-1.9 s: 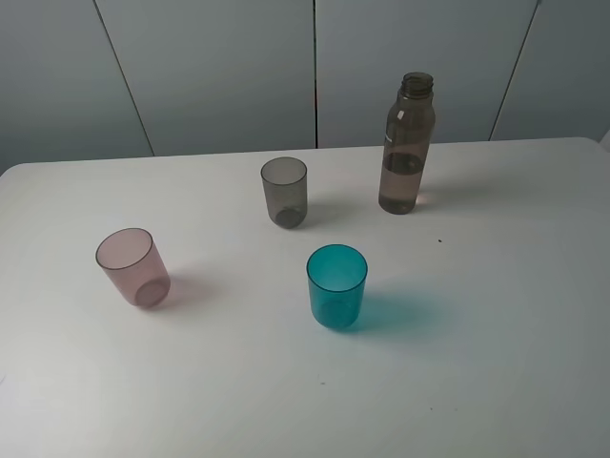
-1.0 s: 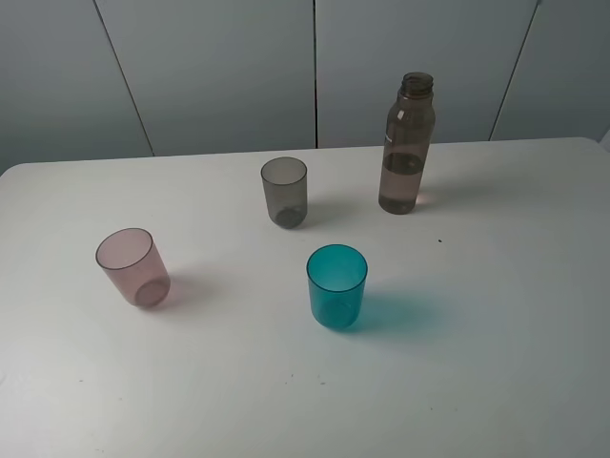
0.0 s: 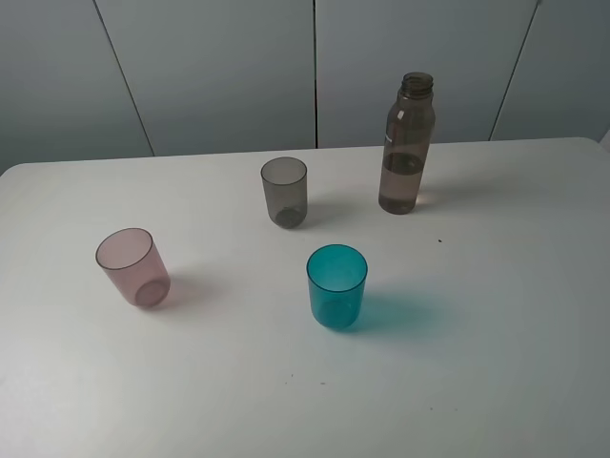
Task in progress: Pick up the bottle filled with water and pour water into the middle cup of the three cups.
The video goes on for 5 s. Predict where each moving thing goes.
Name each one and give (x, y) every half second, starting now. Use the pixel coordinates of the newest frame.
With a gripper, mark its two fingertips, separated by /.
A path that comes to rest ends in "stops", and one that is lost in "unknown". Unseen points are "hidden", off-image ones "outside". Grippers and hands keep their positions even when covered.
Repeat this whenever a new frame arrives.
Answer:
black robot gripper: outside outside outside (535, 92)/(538, 84) (469, 130)/(472, 124) (441, 186)/(444, 180) (407, 193)/(437, 178) (386, 190)/(428, 170) (380, 177)/(422, 160) (374, 164)/(415, 149) (369, 158)/(411, 144)

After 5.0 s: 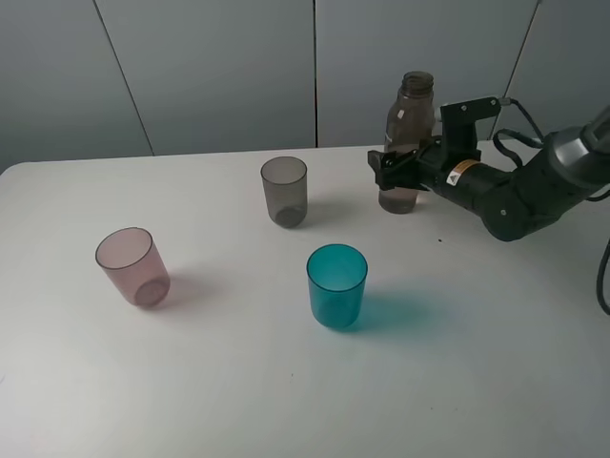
translucent brown bottle: (407, 144) (407, 144) (408, 143) (401, 133) (387, 112) (368, 87) (355, 114) stops
black robot gripper: (369, 158)/(411, 144) (367, 152)/(409, 139) (372, 150)/(408, 141) (369, 142)/(401, 132) (357, 125)/(387, 112) (343, 110)/(369, 92) (331, 139)/(356, 107) (334, 150)/(351, 99) (342, 156)/(349, 95) (346, 157)/(348, 94) (351, 157)/(346, 94)

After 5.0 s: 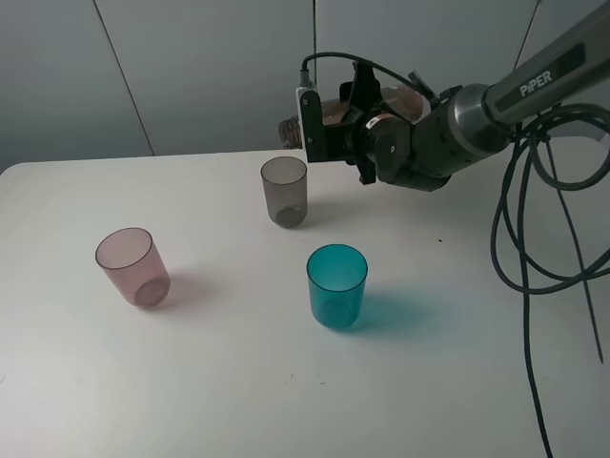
translucent brown bottle: (353, 115) (355, 115) (360, 113) (360, 111) (360, 108) (356, 105) (352, 103) (347, 100) (344, 99) stops
black robot gripper: (351, 157)/(346, 94) (354, 157)/(345, 94) (360, 155)/(348, 93) (362, 153)/(347, 92) (364, 151)/(346, 89) (363, 148)/(342, 87) (362, 146)/(336, 85) (359, 142)/(330, 84) (358, 140)/(326, 84) (352, 138)/(327, 83) (340, 136)/(333, 79)

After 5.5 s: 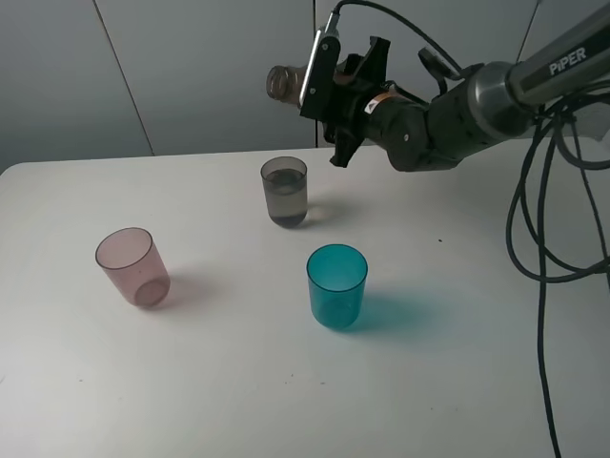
translucent brown bottle: (338, 94) (380, 85) (404, 92) (398, 133) (398, 141) stops
black robot gripper: (328, 135)/(339, 76) (353, 108)/(379, 80) (369, 103)/(403, 94) (366, 143)/(398, 132) (367, 149)/(399, 139) (366, 151)/(407, 138) (406, 154)/(444, 139) outside outside outside outside

